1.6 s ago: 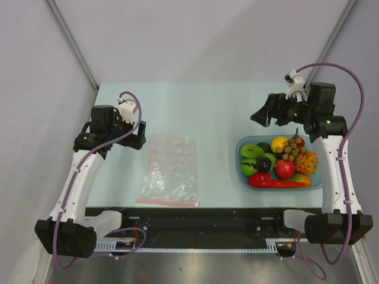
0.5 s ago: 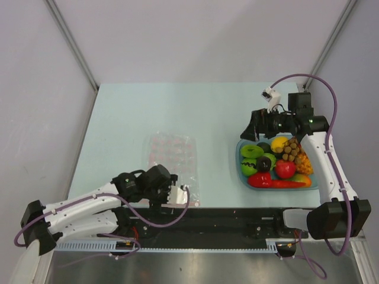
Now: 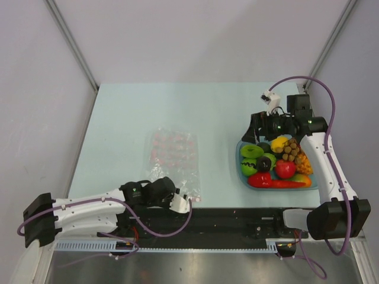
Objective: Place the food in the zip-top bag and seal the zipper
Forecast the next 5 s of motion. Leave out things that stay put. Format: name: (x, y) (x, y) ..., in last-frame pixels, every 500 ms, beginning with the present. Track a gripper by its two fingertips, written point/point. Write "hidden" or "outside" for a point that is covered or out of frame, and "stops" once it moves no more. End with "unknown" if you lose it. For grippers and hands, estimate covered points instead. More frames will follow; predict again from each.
clear zip-top bag with pink zipper: (172, 165) (164, 145) (157, 131) (162, 140) (176, 142) (176, 147) (175, 151) (172, 151) (172, 151) (173, 151) (181, 147)
green starfruit: (252, 151) (252, 151) (252, 151) (252, 151) (252, 151) (252, 151) (252, 151) (252, 151) (253, 151) (254, 146) (249, 124)
robot's left gripper: (168, 190)/(167, 196) (177, 152)/(177, 152) (157, 125)/(157, 125) (184, 132)/(184, 132) (199, 132)/(199, 132) (171, 134)/(171, 134) (184, 142)/(184, 142) (190, 145)/(190, 145) (191, 145)/(191, 145) (192, 144)/(192, 144) (199, 139)/(199, 139)
robot's right gripper: (243, 139)/(257, 134) (242, 131)/(257, 127) (224, 119)/(237, 114) (206, 127)/(216, 124) (202, 133)/(206, 133) (212, 142)/(212, 142) (216, 147)/(226, 137) (241, 149)/(251, 134) (245, 158)/(253, 143) (245, 155)/(250, 146) (242, 121)/(250, 114)

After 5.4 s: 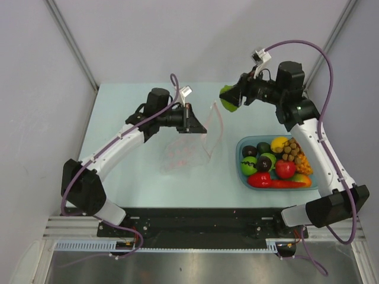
clear zip-top bag with pink zipper: (194, 142) (202, 137) (198, 140) (199, 143) (201, 144) (201, 144) (201, 144) (200, 144) (205, 141) (219, 136) (218, 135)
green starfruit: (229, 98) (210, 121) (184, 162) (181, 160) (181, 160) (181, 160) (181, 160) (181, 160) (191, 158) (216, 155) (216, 154)
dark purple round fruit: (264, 164) (264, 164) (264, 164) (264, 164) (263, 165) (260, 160) (240, 122) (221, 125) (195, 163) (208, 167) (208, 167)
robot's left gripper: (206, 131)/(206, 131) (208, 122)/(208, 122) (208, 121)/(208, 121) (208, 128)/(208, 128) (209, 132)/(209, 132) (208, 133)/(208, 133) (209, 134)/(209, 134) (209, 133)/(209, 133) (213, 122)/(213, 122) (216, 123)/(216, 123) (216, 125)/(216, 125)
robot's right gripper: (221, 95)/(229, 89) (205, 110)/(213, 106) (212, 114)/(224, 105) (251, 163)/(264, 150) (258, 175)/(269, 160) (258, 169)/(267, 158) (231, 121)/(242, 110) (214, 133)/(222, 122) (228, 121)/(243, 108) (288, 140)/(308, 132) (287, 145)/(302, 145)

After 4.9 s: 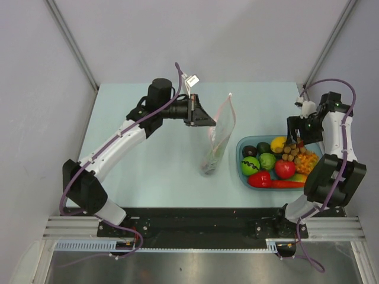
tan longan bunch with stems: (293, 148) (291, 150) (292, 147) (259, 101) (223, 94) (229, 118) (227, 128) (226, 136) (225, 138) (222, 133) (221, 129)
robot's left gripper: (216, 124)/(216, 124) (215, 126)/(215, 126) (215, 126)/(215, 126) (215, 127)/(215, 127) (215, 128)/(215, 128) (214, 127)/(214, 127) (214, 124)/(214, 124) (212, 120)/(212, 120) (215, 124)/(215, 124) (212, 121)/(212, 121) (208, 122)/(208, 122)
robot's right gripper: (287, 145)/(303, 143) (288, 146)/(294, 146) (294, 143)/(297, 143) (273, 91)/(276, 91) (225, 90)/(227, 88) (232, 120)/(233, 118) (229, 135)/(231, 132) (231, 145)/(232, 141) (220, 142)/(224, 130) (229, 135)/(240, 116) (235, 126)/(247, 115)

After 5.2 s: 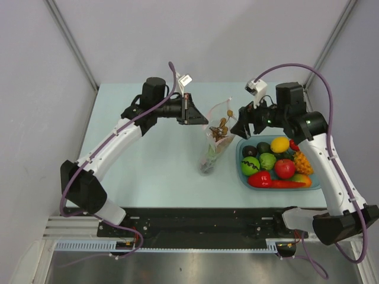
clear zip-top bag with pink zipper: (217, 137) (213, 140) (220, 145) (222, 133) (224, 134) (225, 136) (224, 141) (225, 143) (225, 141) (224, 137) (219, 135)
green starfruit: (210, 155) (214, 157) (225, 159) (227, 149) (225, 149) (223, 149) (220, 149) (216, 149) (213, 149) stops
dark purple round fruit: (206, 167) (205, 167) (213, 169) (226, 154) (223, 158) (222, 158) (222, 158) (222, 158) (222, 158) (222, 158) (216, 160)
tan longan bunch with stems: (221, 129) (212, 138) (220, 151) (219, 133) (223, 135) (224, 137) (225, 139) (226, 141) (227, 144) (226, 145) (219, 144)
robot's left gripper: (208, 122)/(208, 122) (206, 125)/(206, 125) (202, 130)/(202, 130) (206, 123)/(206, 123) (199, 120)/(205, 125) (221, 113)/(224, 125) (229, 115)/(231, 123) (230, 117)/(230, 120) (224, 111)/(229, 128) (212, 123)/(220, 131) (216, 135)/(216, 135)
robot's right gripper: (231, 130)/(242, 121) (217, 135)/(217, 135) (239, 131)/(239, 131) (225, 130)/(225, 130) (235, 127)/(235, 127) (233, 128)/(233, 128) (231, 129)/(231, 129) (233, 127)/(233, 127) (234, 122)/(234, 122) (232, 121)/(232, 121) (227, 119)/(227, 119)

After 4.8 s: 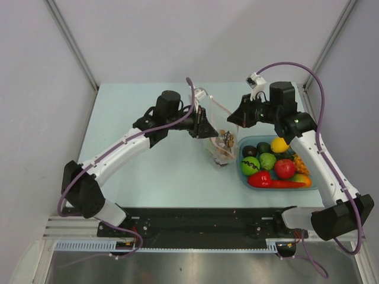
clear zip-top bag with pink zipper: (222, 134) (212, 137) (208, 143) stops
green starfruit: (216, 148) (203, 150) (193, 156) (192, 156) stops
dark purple round fruit: (222, 159) (203, 164) (194, 174) stops
tan longan bunch with stems: (224, 143) (206, 145) (197, 157) (199, 157) (200, 157) (200, 157) (200, 157) (200, 157) (200, 157) (198, 157) (196, 157)
yellow lemon: (280, 144) (280, 144) (280, 144) (280, 145) (280, 145) (281, 145) (282, 144) (272, 137) (233, 118) (212, 148) (209, 159)
robot's left gripper: (217, 133)/(218, 134) (197, 130)/(197, 130) (199, 128)/(199, 128) (208, 127)/(208, 127) (209, 128)/(209, 128) (209, 129)/(209, 129) (209, 130)/(209, 130) (209, 130)/(209, 130) (209, 129)/(209, 129) (210, 128)/(210, 128) (208, 132)/(208, 132)
robot's right gripper: (228, 119)/(228, 119) (234, 119)/(234, 119) (231, 128)/(245, 121) (262, 127)/(280, 120) (272, 144)/(285, 131) (277, 149)/(280, 131) (275, 154)/(275, 137) (275, 140)/(277, 126) (227, 115)/(232, 97) (214, 124)/(223, 105) (260, 146)/(274, 130)

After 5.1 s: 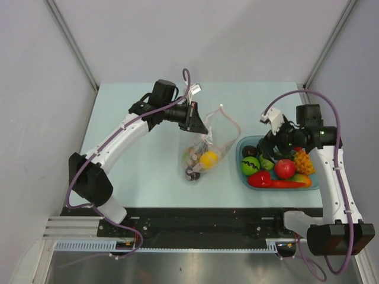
red apple: (284, 169) (285, 169) (283, 166) (246, 135) (217, 135) (210, 146) stops
small orange pineapple: (301, 160) (301, 160) (301, 160) (301, 160) (301, 160) (301, 161) (299, 160) (297, 158) (295, 157) (293, 157) (294, 161)
robot's right gripper: (263, 156)/(276, 140) (277, 178)/(289, 162) (279, 177)/(289, 165) (245, 126)/(257, 112) (218, 137)/(229, 120) (288, 134)/(307, 125) (298, 163)/(314, 151) (295, 165)/(305, 147) (285, 166)/(292, 147) (278, 169)/(279, 150) (278, 167)/(278, 156)

